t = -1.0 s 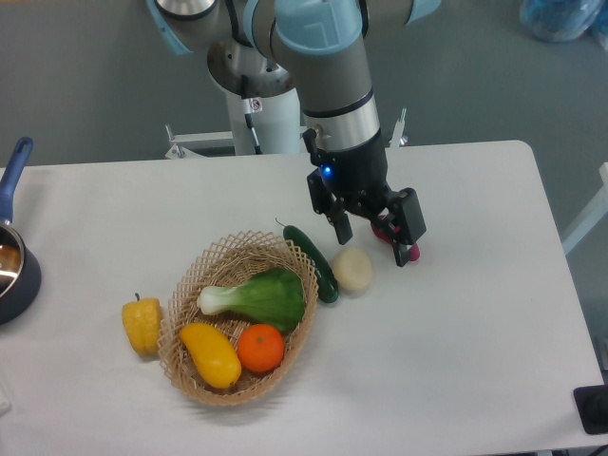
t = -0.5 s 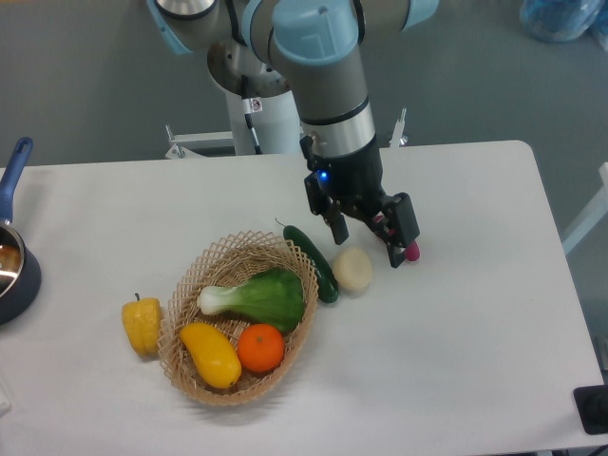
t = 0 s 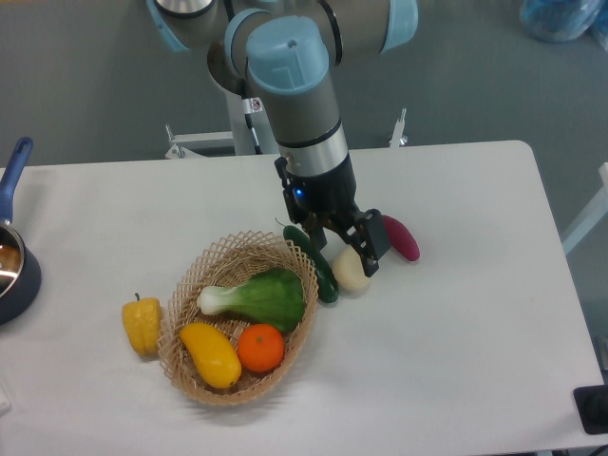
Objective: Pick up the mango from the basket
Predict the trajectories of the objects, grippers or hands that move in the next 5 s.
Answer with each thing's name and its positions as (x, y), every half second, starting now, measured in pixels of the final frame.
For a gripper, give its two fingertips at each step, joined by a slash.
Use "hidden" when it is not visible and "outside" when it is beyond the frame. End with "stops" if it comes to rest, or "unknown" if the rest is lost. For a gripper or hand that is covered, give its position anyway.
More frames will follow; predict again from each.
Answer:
gripper: (370, 272)/(322, 249) (357, 282)/(301, 266) (342, 297)/(279, 295) (297, 326)/(236, 336) (260, 353)/(202, 358) (254, 356)/(197, 357) (255, 368)/(199, 371) (251, 369)/(196, 370) (248, 370)/(193, 371) stops

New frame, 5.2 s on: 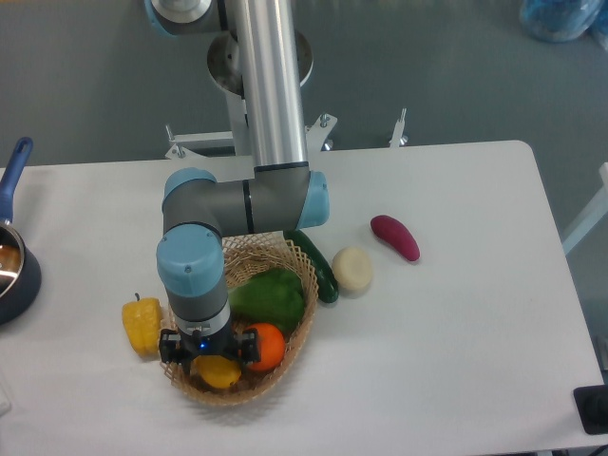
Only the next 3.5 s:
yellow mango: (211, 354) (211, 355) (209, 354) (209, 355) (211, 359) (230, 361) (270, 353) (313, 343)
gripper: (243, 369)/(190, 370) (238, 369)/(197, 370) (220, 372)/(213, 372) (220, 360)/(213, 359) (225, 367)/(217, 365) (214, 376)/(207, 374) (301, 368)/(294, 366) (331, 346)/(324, 344)

